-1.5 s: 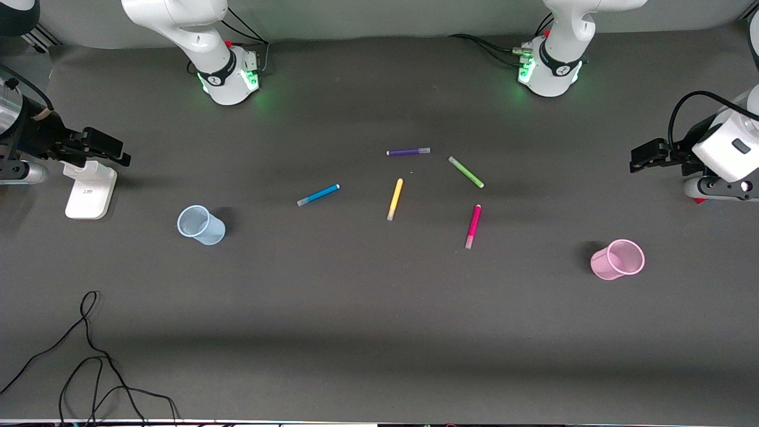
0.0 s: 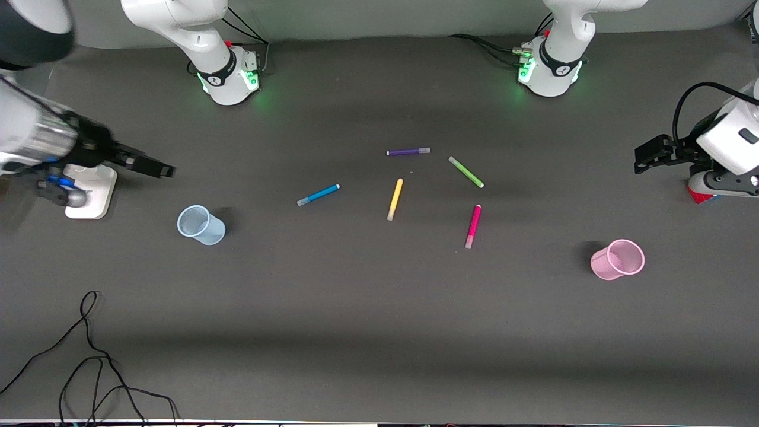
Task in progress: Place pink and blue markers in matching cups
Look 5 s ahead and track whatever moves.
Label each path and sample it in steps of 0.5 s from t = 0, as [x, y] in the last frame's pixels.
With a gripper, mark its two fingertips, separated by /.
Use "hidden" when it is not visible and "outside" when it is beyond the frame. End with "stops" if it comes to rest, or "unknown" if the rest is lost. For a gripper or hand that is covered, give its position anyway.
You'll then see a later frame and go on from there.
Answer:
blue marker: [318, 195] [318, 195] [318, 195] [318, 195] hidden hidden hidden [313, 195] hidden [164, 184] [159, 191]
pink marker: [473, 227] [473, 227] [473, 227] [473, 227] [473, 227] [473, 227] [474, 227] [479, 231] [528, 228] [616, 224] [658, 212]
robot's left gripper: [638, 170]/[689, 173] [604, 166]/[655, 175] [532, 162]/[578, 176] [476, 187]/[514, 198] [464, 210]/[497, 222] [457, 213]/[486, 224] [458, 215]/[481, 223] [469, 221]/[474, 223] [516, 225]/[523, 226] [609, 219]/[617, 218] [656, 206]/[664, 205]
robot's right gripper: [142, 156]/[174, 172] [238, 150]/[266, 177] [272, 167]/[288, 200] [314, 160]/[326, 190] [324, 170]/[335, 196] [327, 174]/[335, 196] [331, 179]/[336, 193] [333, 183]/[335, 189] [308, 189]/[310, 197] [231, 176]/[234, 185] [171, 171]/[174, 179]

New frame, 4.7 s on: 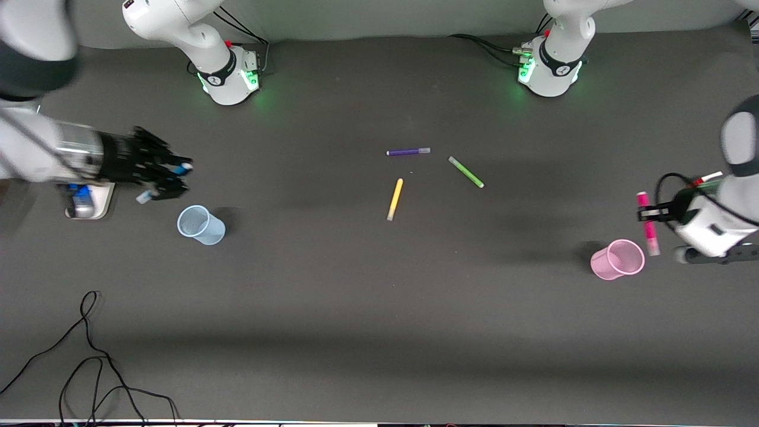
blue marker: [164, 184] [160, 194] [178, 197] [188, 207] [198, 217] [203, 223] stops
pink marker: [649, 223] [660, 209] [644, 219] [634, 233] [625, 247] [620, 254] stops
robot's left gripper: [639, 217]/[647, 217] [657, 199]/[664, 198] [639, 212]/[646, 212] [627, 229]/[634, 229] [619, 238]/[633, 239] [624, 241]/[662, 241] [656, 227]/[700, 226] [667, 202]/[715, 203] [647, 176]/[696, 178] [644, 173]/[694, 176] [640, 173]/[690, 176]
robot's right gripper: [193, 165]/[197, 173] [174, 176]/[178, 183] [184, 176]/[188, 182] [199, 182]/[202, 188] [202, 189]/[205, 194] [186, 191]/[198, 210] [117, 183]/[141, 205] [74, 170]/[100, 189] [79, 176]/[113, 191] [62, 166]/[100, 171] [79, 163]/[118, 165]

